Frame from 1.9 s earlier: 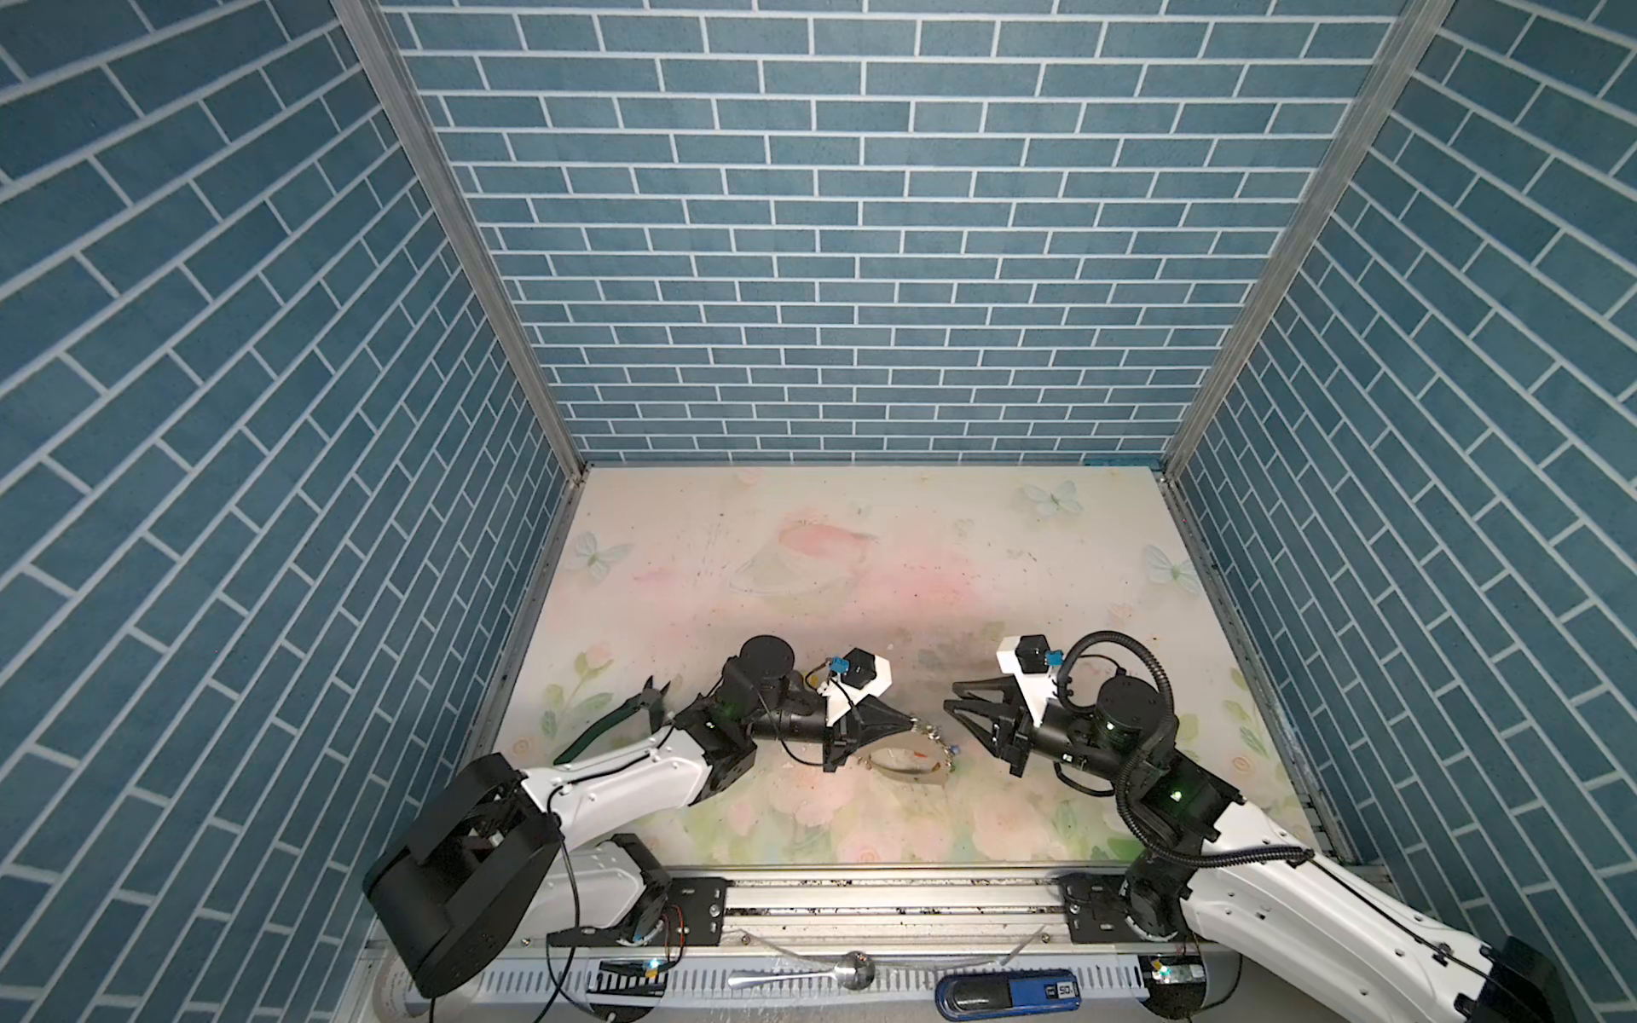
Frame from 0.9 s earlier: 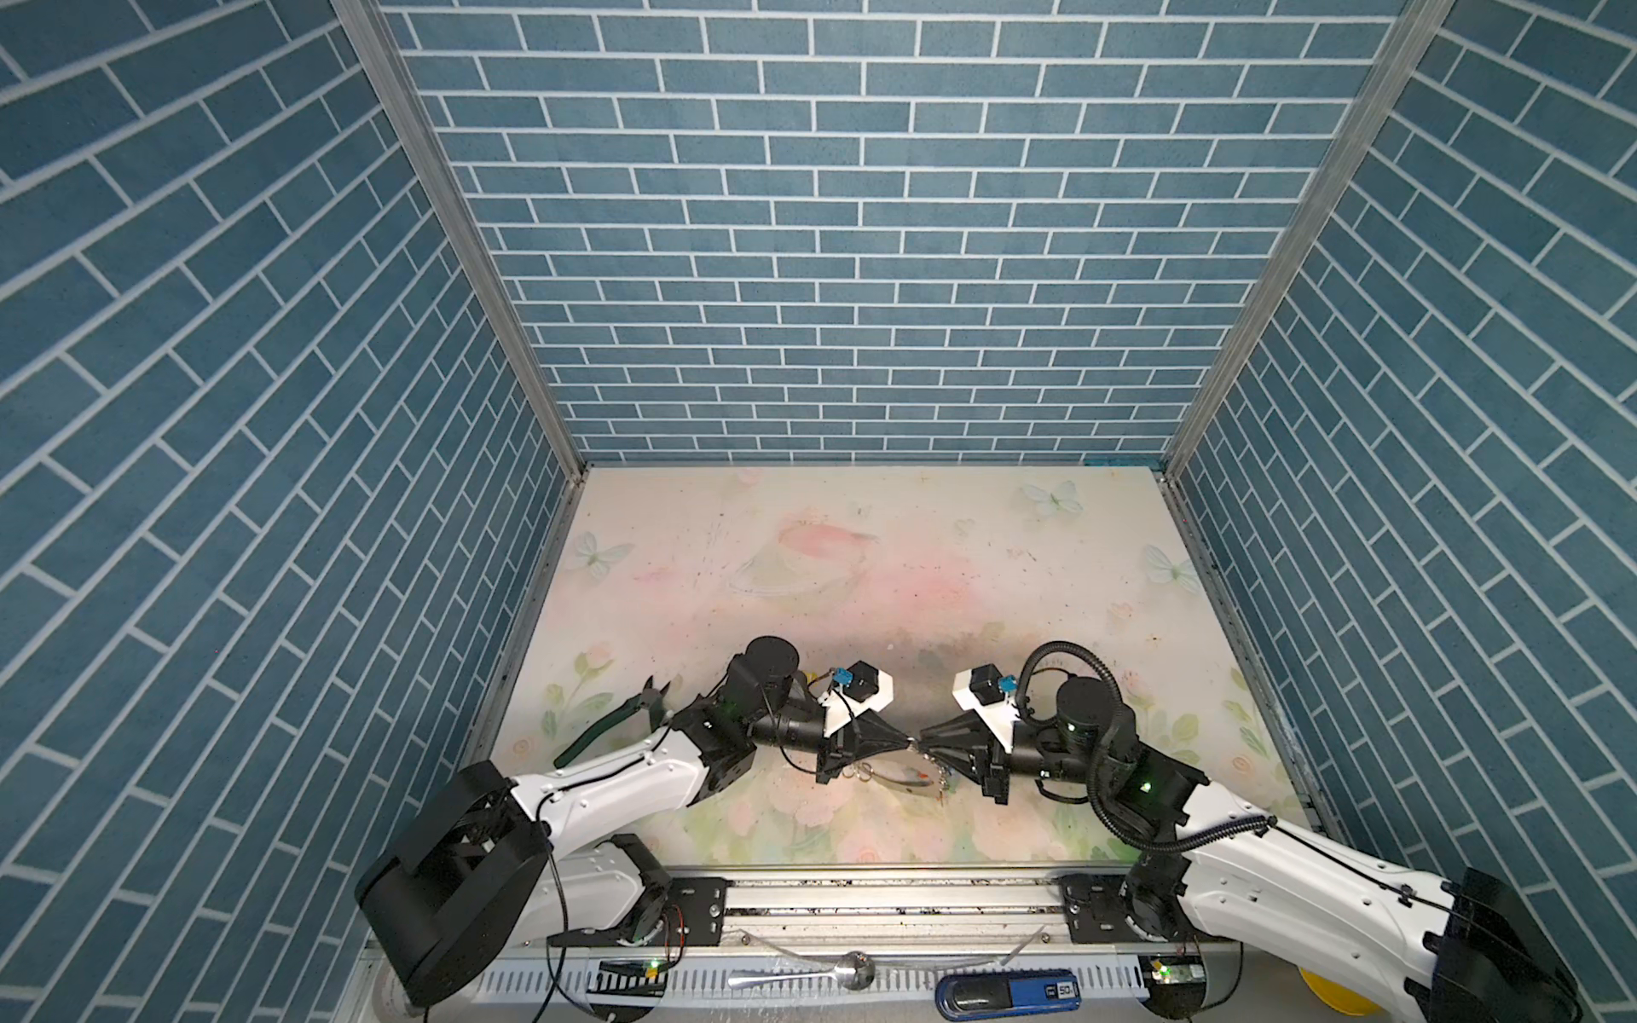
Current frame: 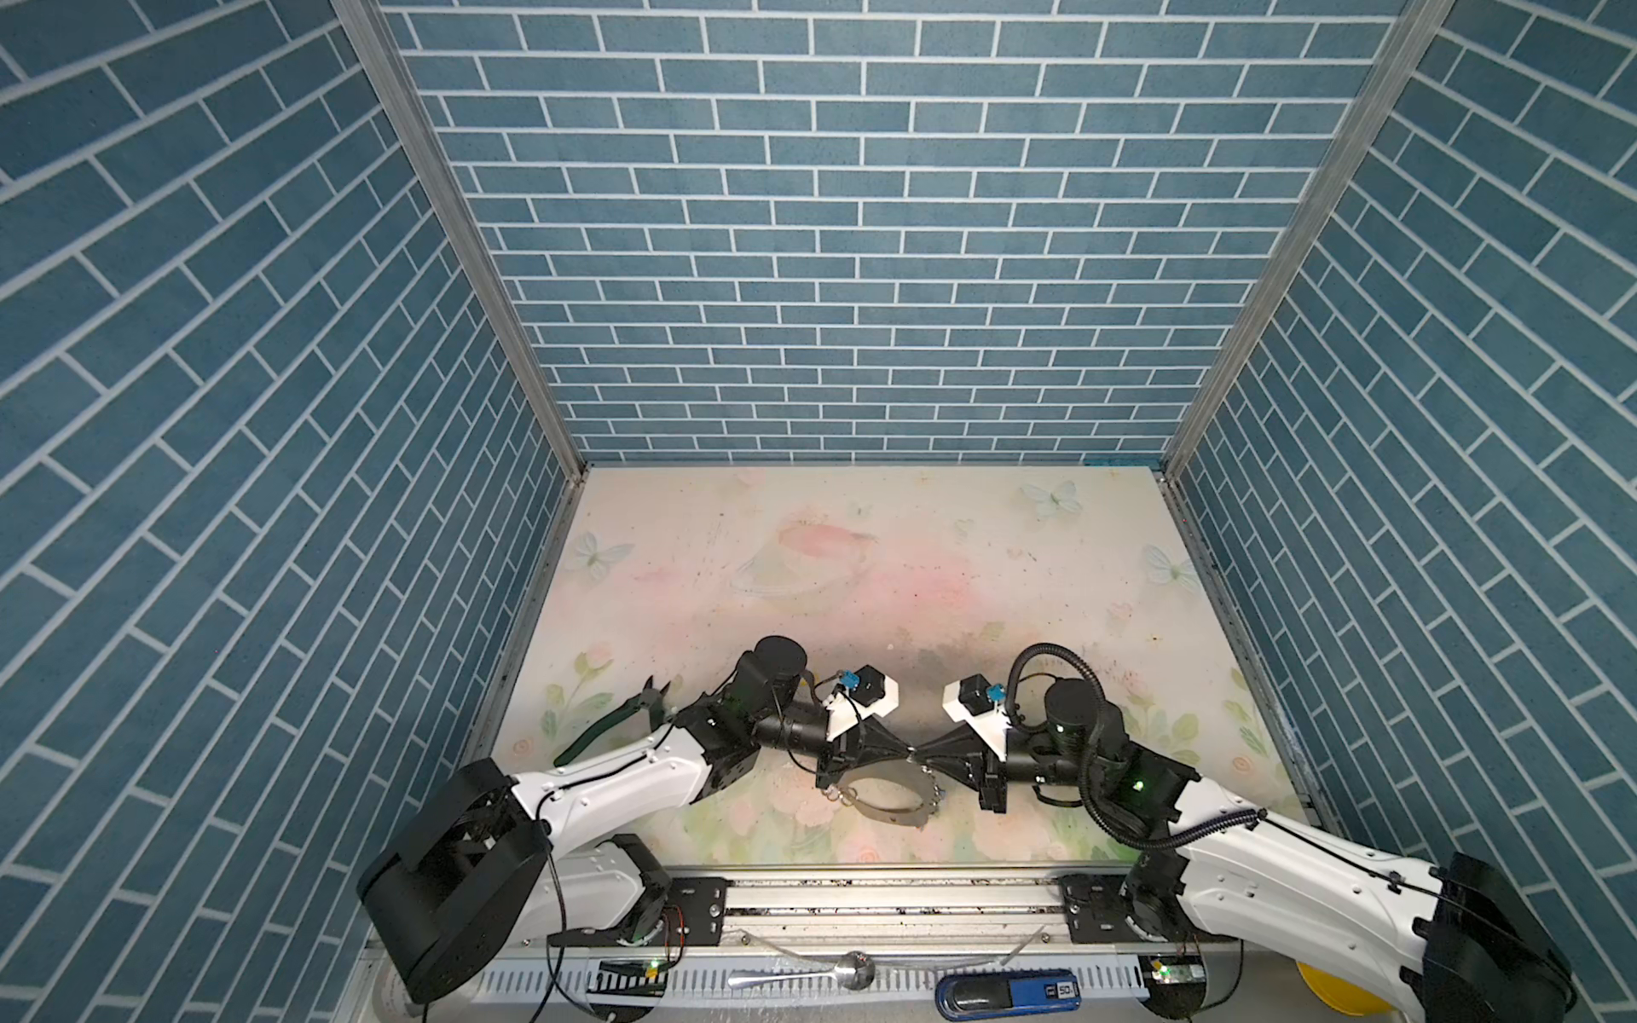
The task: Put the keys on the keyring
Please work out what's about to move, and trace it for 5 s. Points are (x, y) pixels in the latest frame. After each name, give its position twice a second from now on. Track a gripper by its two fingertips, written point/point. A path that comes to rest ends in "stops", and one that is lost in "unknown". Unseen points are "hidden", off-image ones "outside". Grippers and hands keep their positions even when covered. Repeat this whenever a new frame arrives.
large metal keyring plate: (883, 790) (895, 785) (908, 770) (903, 770) (905, 767) (900, 780) (902, 781) (904, 782) (910, 786) (929, 800) (945, 808)
key with green tag: (931, 811) (934, 813) (934, 793) hidden (931, 795) (908, 818) (911, 818) (914, 818) (916, 818) hidden (992, 895)
key with blue tag: hidden hidden (939, 777) hidden (936, 785) (918, 811) (921, 809) (924, 807) (926, 806) hidden (954, 875)
robot's left gripper: (909, 753)/(909, 754) (911, 749)/(912, 754) (913, 720)/(915, 737) (915, 731)/(916, 733) (909, 735)/(909, 736) (907, 746)/(907, 747) (908, 749)/(908, 750) (906, 752)/(906, 753) (910, 740)/(911, 750) (911, 741)/(911, 745) (902, 730)/(907, 740)
robot's right gripper: (915, 757)/(915, 755) (919, 751)/(920, 751) (918, 728)/(918, 728) (923, 733)/(923, 732) (925, 743)/(938, 710) (919, 746)/(921, 737) (913, 760)/(915, 750) (910, 754)/(910, 753) (917, 741)/(917, 740) (916, 734)/(916, 734) (954, 724)/(975, 708)

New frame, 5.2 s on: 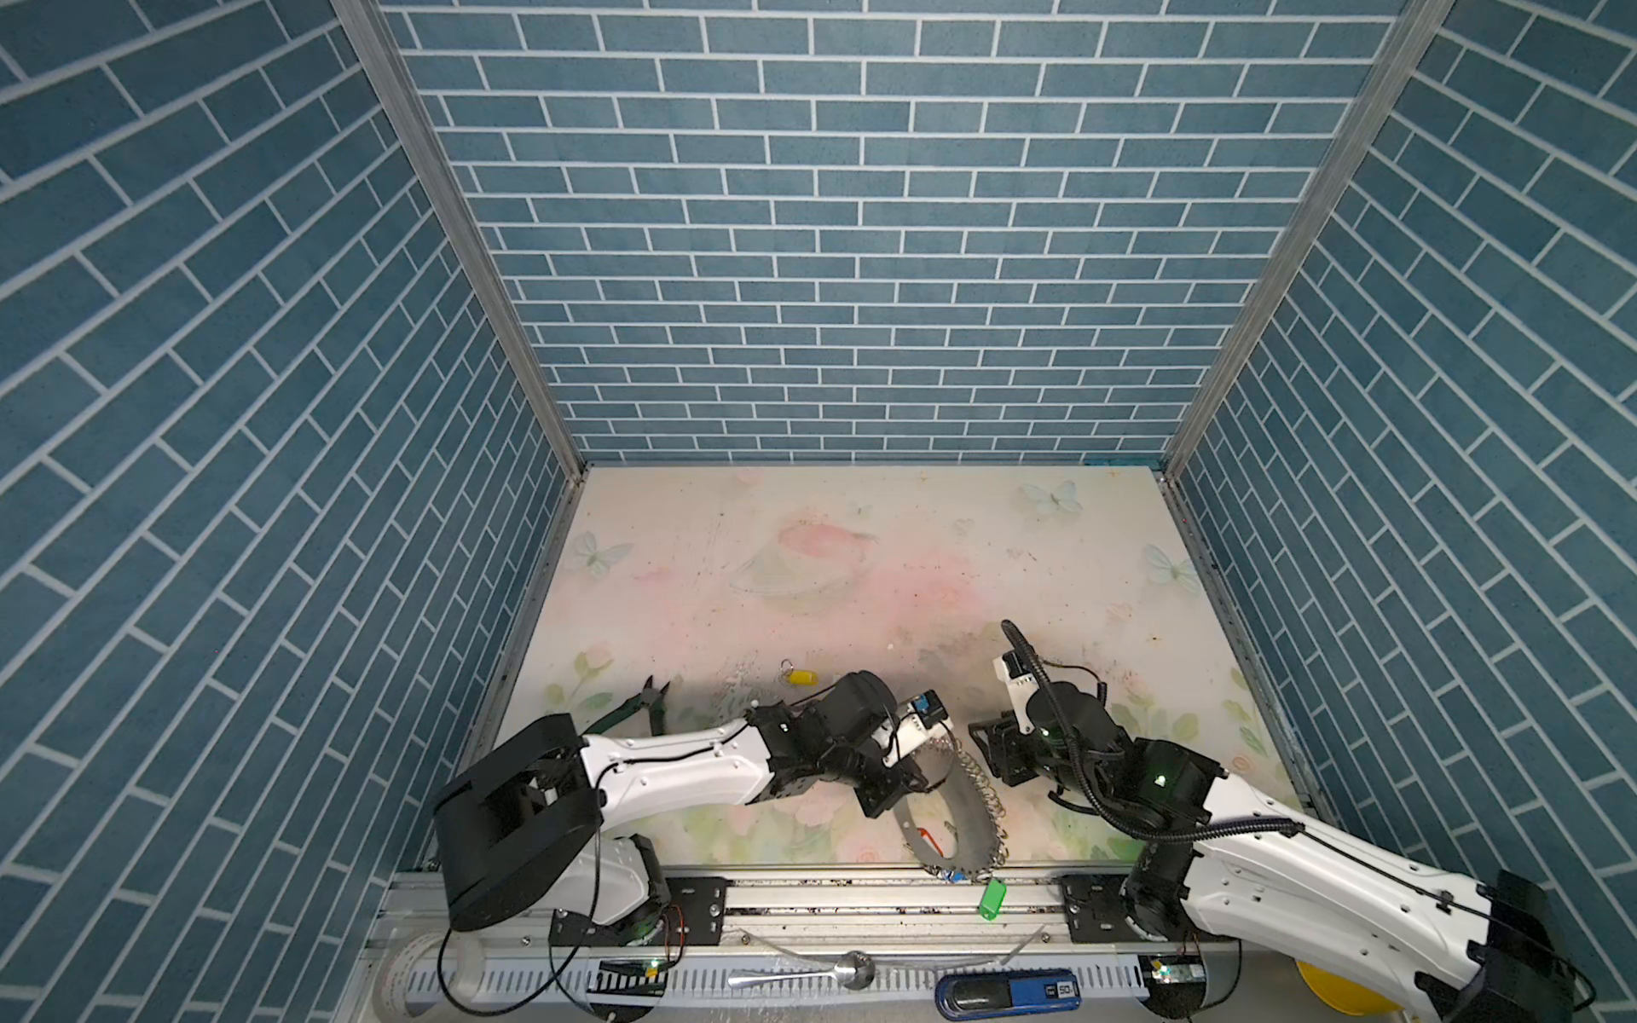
large metal keyring plate: (952, 811) (947, 803) (915, 770) (902, 762) stops
key with green tag: (992, 895) (976, 889) (923, 860) (910, 851) stops
key with blue tag: (954, 875) (951, 866) (931, 839) (917, 831) stops
key with red tag: (926, 839) (918, 836) (900, 833) (889, 817) stops
robot's left gripper: (919, 774)/(924, 785) (931, 784)/(941, 795) (878, 721)/(891, 728) (872, 716)/(885, 724) stops
robot's right gripper: (970, 729)/(1000, 719) (982, 742)/(1016, 739) (967, 763)/(992, 759) (957, 788)/(976, 781) (958, 784)/(975, 774) (954, 785)/(970, 774) (948, 789)/(963, 778) (943, 779)/(957, 767) (935, 771)/(952, 760) stops

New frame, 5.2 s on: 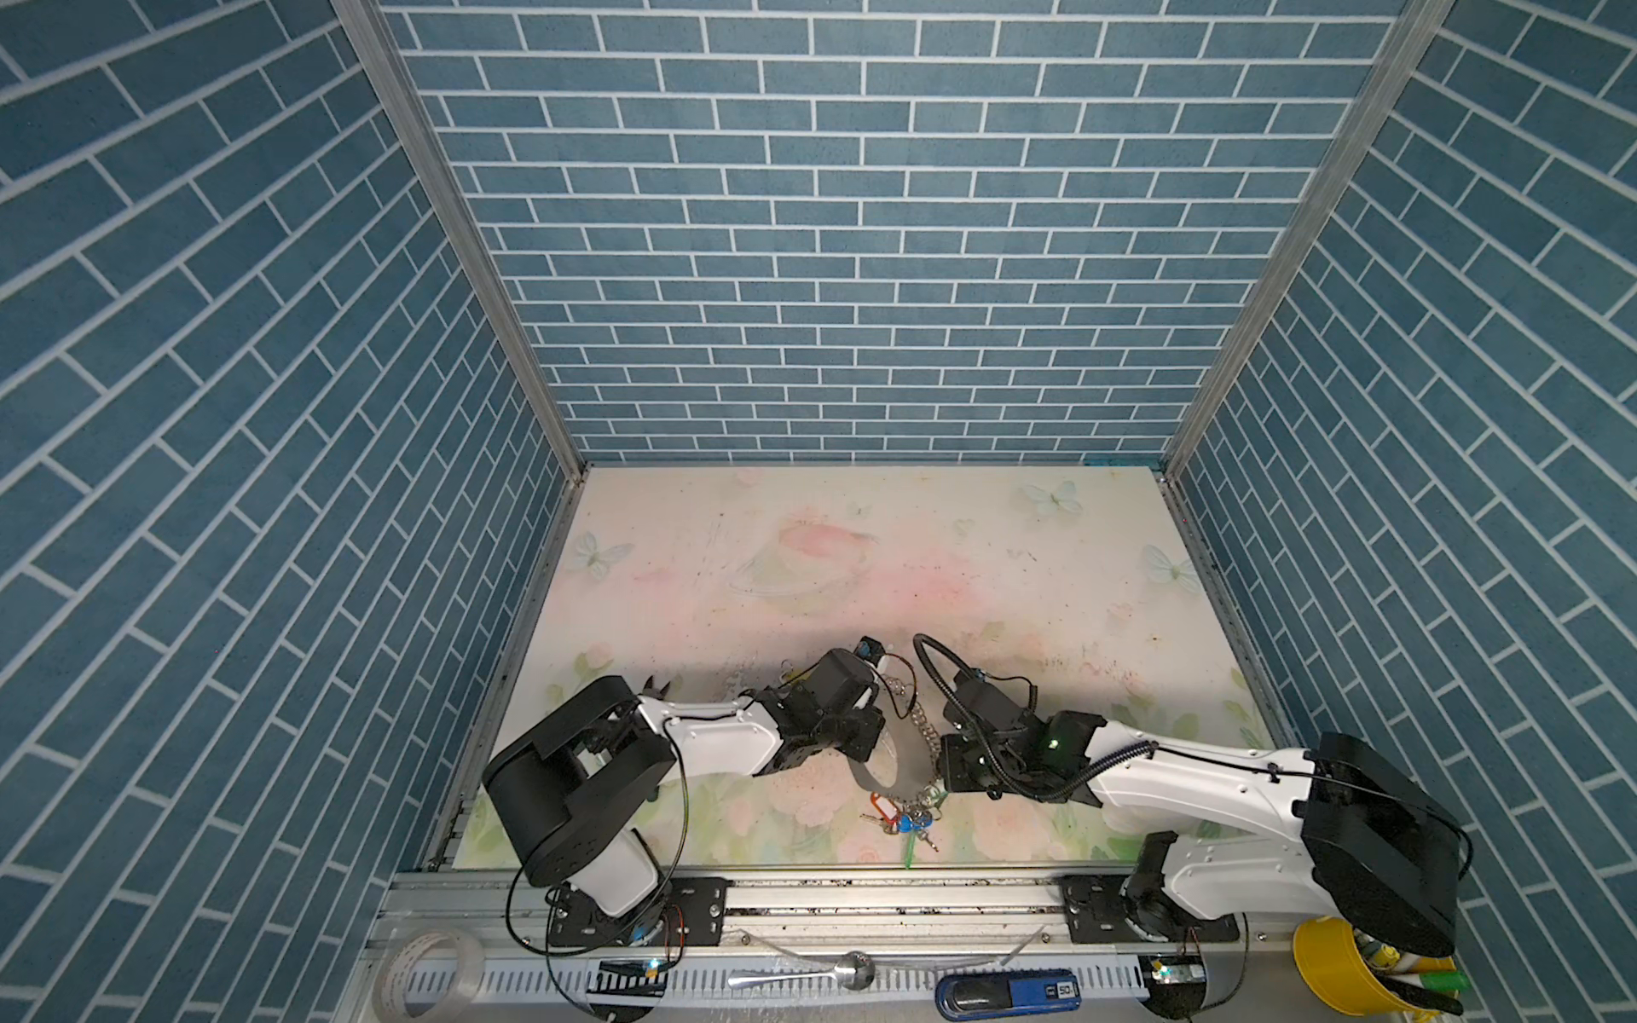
large metal keyring plate: (893, 760) (893, 761) (903, 759) (922, 753) (934, 746) (936, 735) (936, 727) stops
key with green tag: (908, 847) (910, 845) (932, 832) (963, 809) (975, 788) hidden hidden hidden hidden hidden hidden
key with blue tag: (911, 826) (914, 824) (934, 812) (954, 798) hidden hidden hidden hidden hidden hidden hidden
key with red tag: (883, 816) (883, 818) (898, 816) (929, 810) (950, 796) hidden hidden hidden hidden hidden hidden
robot's left gripper: (864, 715)/(881, 724) (864, 716)/(881, 725) (851, 720)/(869, 729) (859, 687)/(879, 704) (888, 678)/(912, 709) (906, 673)/(928, 718) (943, 688)/(953, 723) (950, 700)/(956, 712) stops
robot's right gripper: (938, 765)/(947, 765) (937, 766)/(941, 766) (951, 755)/(951, 755) (976, 727)/(977, 726) (977, 713)/(977, 713) (975, 688)/(976, 687) (965, 679)/(965, 679) stops

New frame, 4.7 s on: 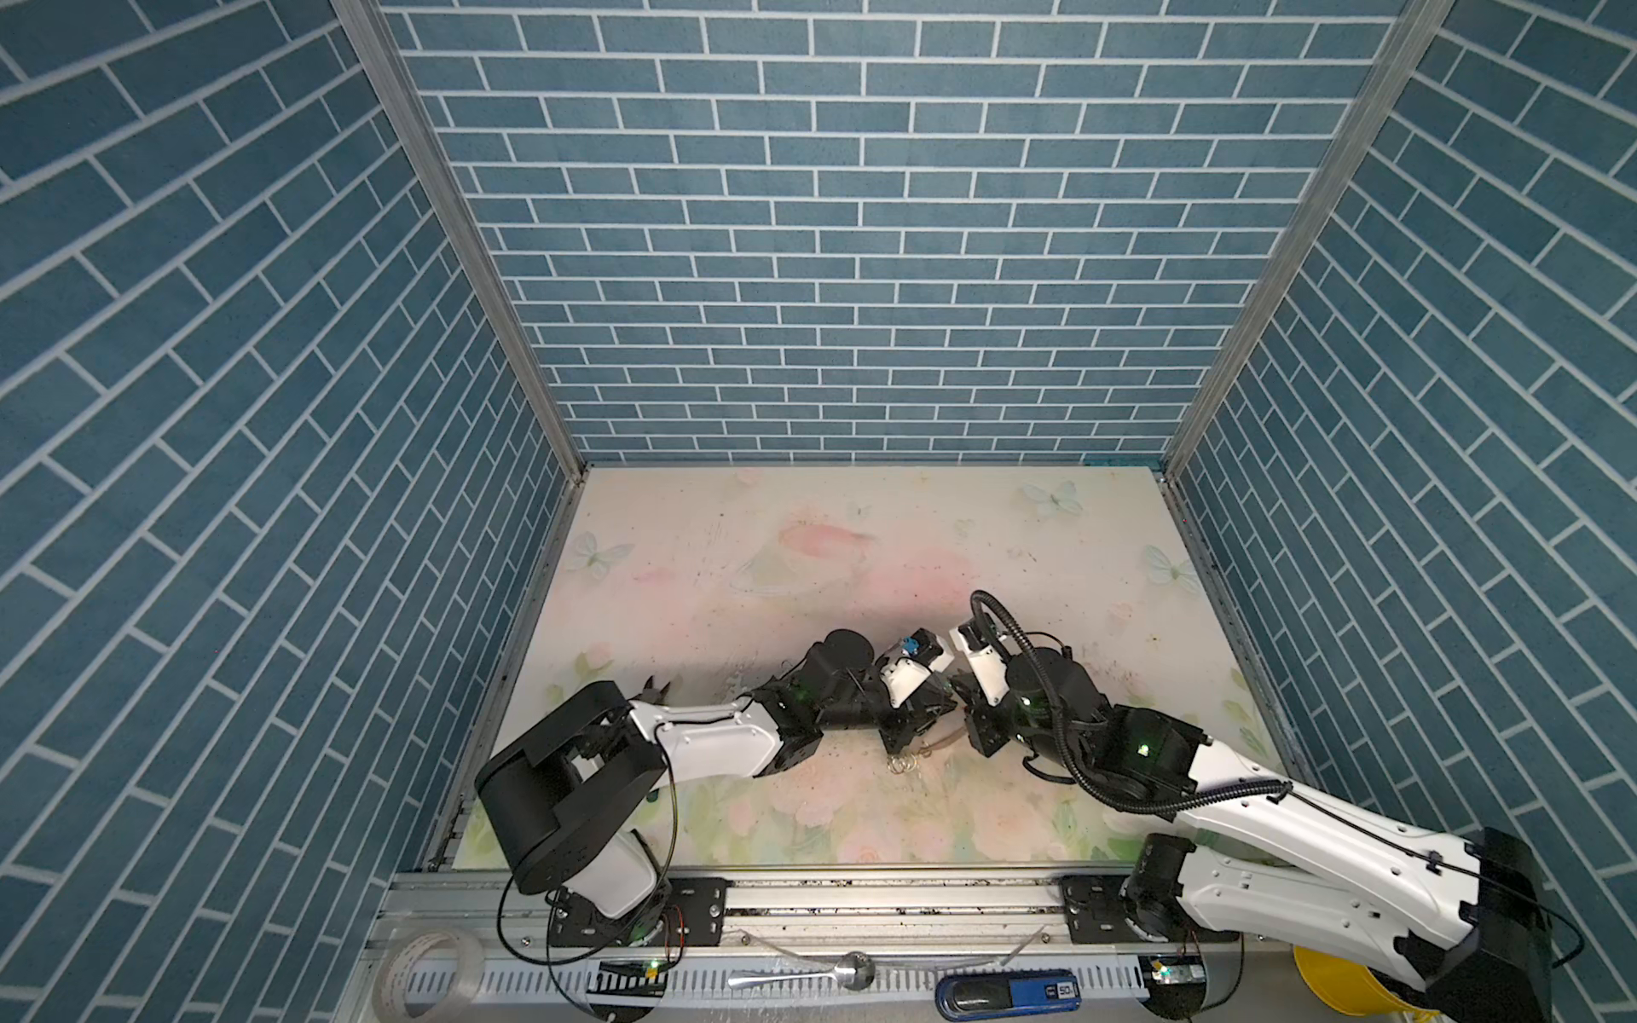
robot's left gripper: (952, 701)/(954, 705) (942, 701)/(944, 705) (935, 702)/(937, 706) (936, 704)/(937, 707) (933, 707)/(935, 711) (929, 707)/(930, 710) stops

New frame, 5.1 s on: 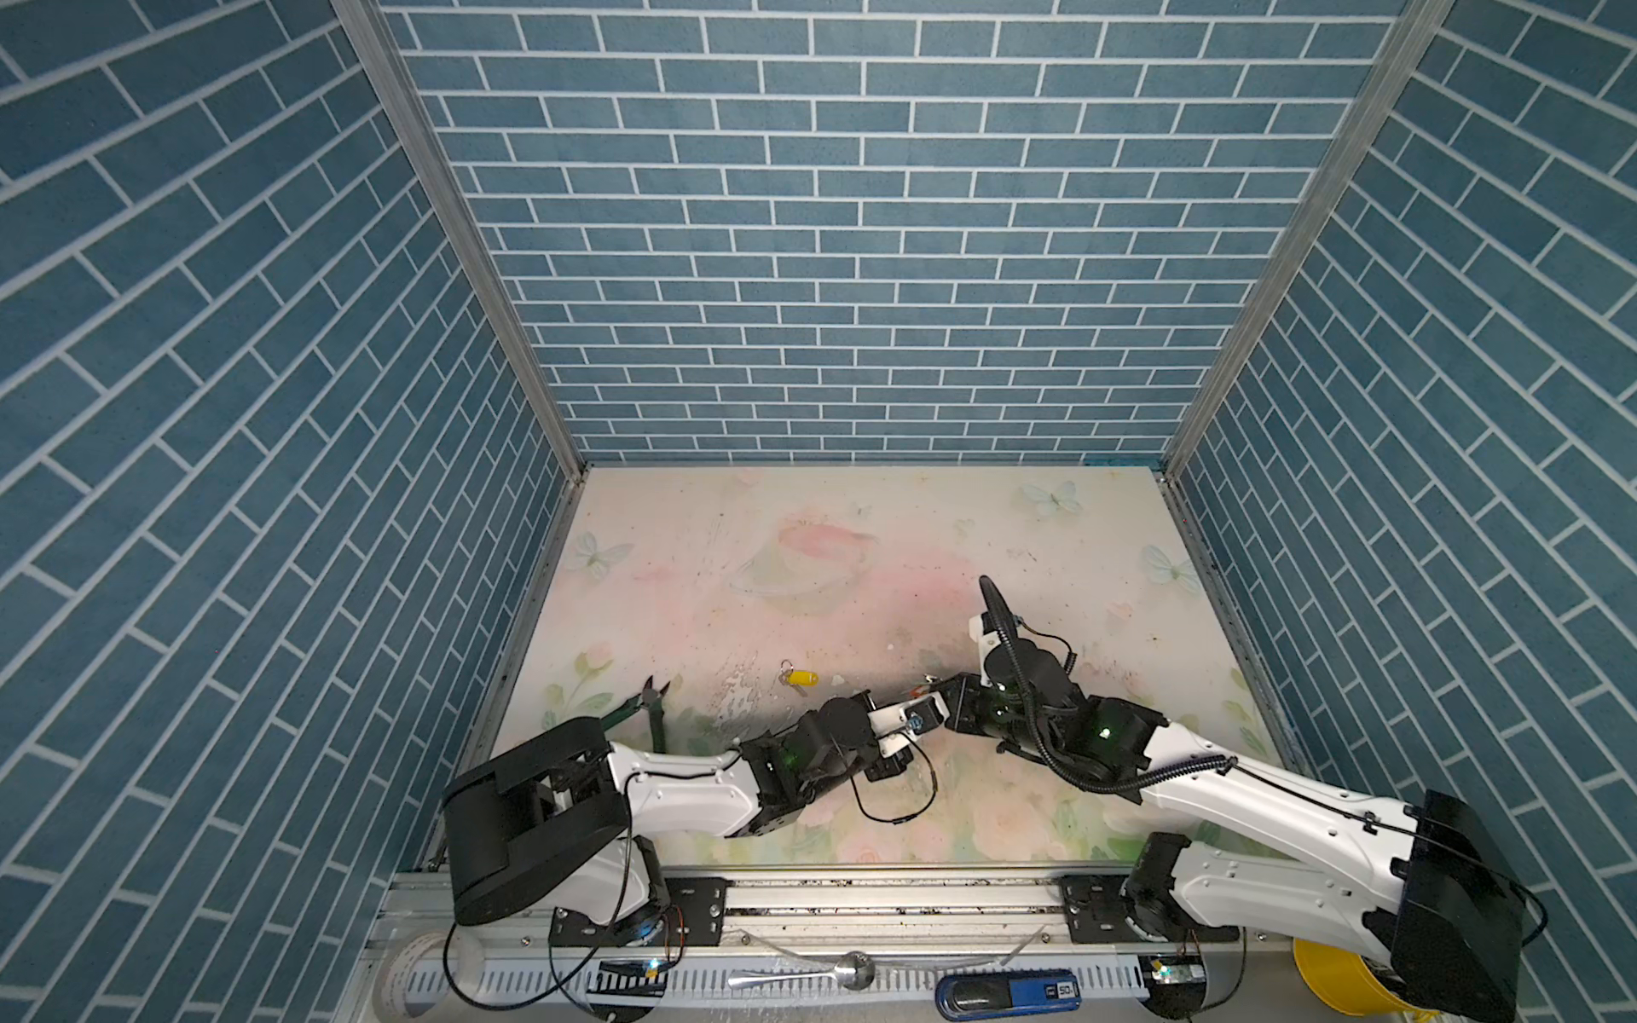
large metal keyring plate: (908, 706) (910, 706) (912, 706) (917, 697) (922, 683) (929, 665) (921, 688) (920, 706) (914, 718) stops
key with blue tag: hidden hidden hidden hidden (966, 681) (972, 662) hidden hidden hidden hidden (944, 772)
robot's left gripper: (920, 705)/(922, 708) (924, 705)/(926, 709) (927, 704)/(929, 707) (928, 703)/(929, 706) (933, 674)/(935, 677) (936, 664)/(938, 667) (934, 690)/(936, 693) (921, 717)/(922, 720) (919, 723)/(920, 726) (923, 734)/(924, 737) (923, 740)/(924, 744)
robot's right gripper: (929, 692)/(935, 693) (933, 692)/(938, 693) (921, 699)/(925, 700) (932, 703)/(944, 703) (934, 692)/(950, 691) (946, 676)/(958, 676) (955, 698)/(968, 691) (940, 715)/(952, 696) (930, 742)/(940, 713) (923, 749)/(930, 725) (920, 749)/(924, 736)

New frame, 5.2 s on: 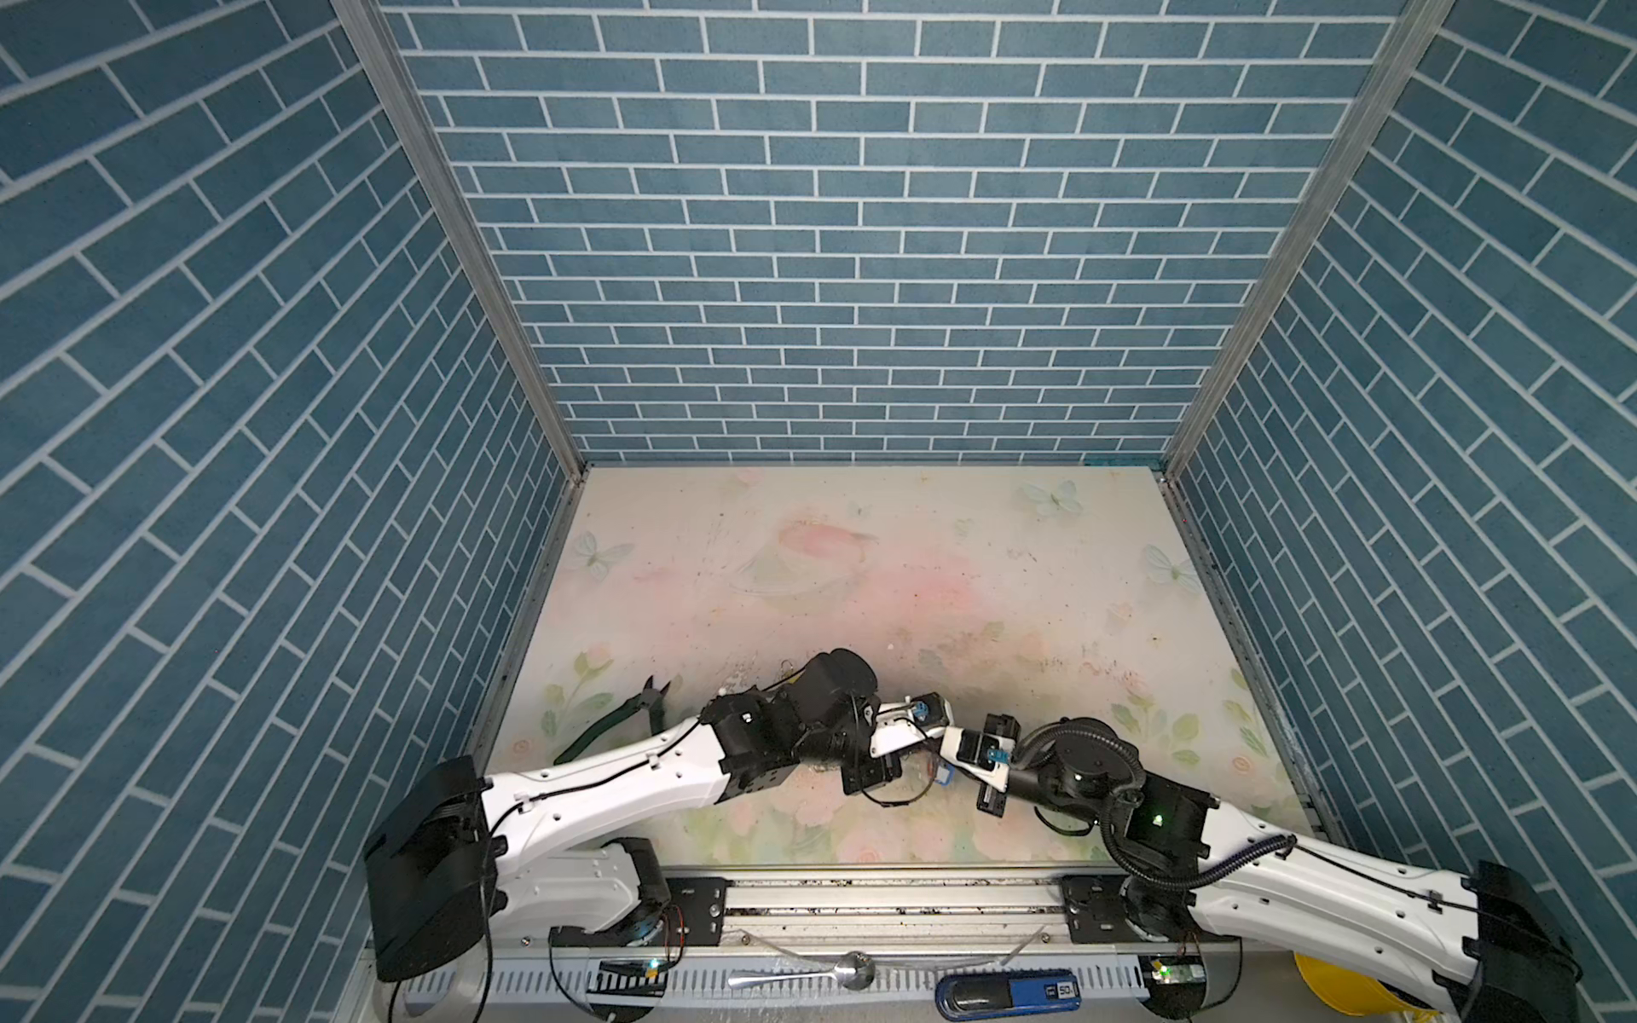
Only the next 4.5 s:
large metal keyring plate: (911, 731) (911, 708) (911, 698) (907, 674) (910, 662) (913, 657) (921, 660) stops
key with blue tag: (944, 772) (952, 742) (946, 726) (943, 684) (949, 663) (954, 660) (964, 668) (967, 670) (967, 673) hidden
key with red tag: hidden (936, 737) (934, 726) (926, 681) (926, 661) stops
robot's left gripper: (919, 744)/(920, 748) (921, 716)/(922, 719) (917, 707)/(918, 710) (903, 679)/(905, 682) (914, 657)/(916, 660) (915, 660)/(917, 663) (920, 664)/(922, 667) stops
robot's right gripper: (921, 744)/(922, 742) (939, 720)/(940, 720) (944, 707)/(946, 703) (935, 702)/(943, 693) (928, 685)/(935, 678) (939, 672)/(949, 662) (923, 677)/(930, 670) stops

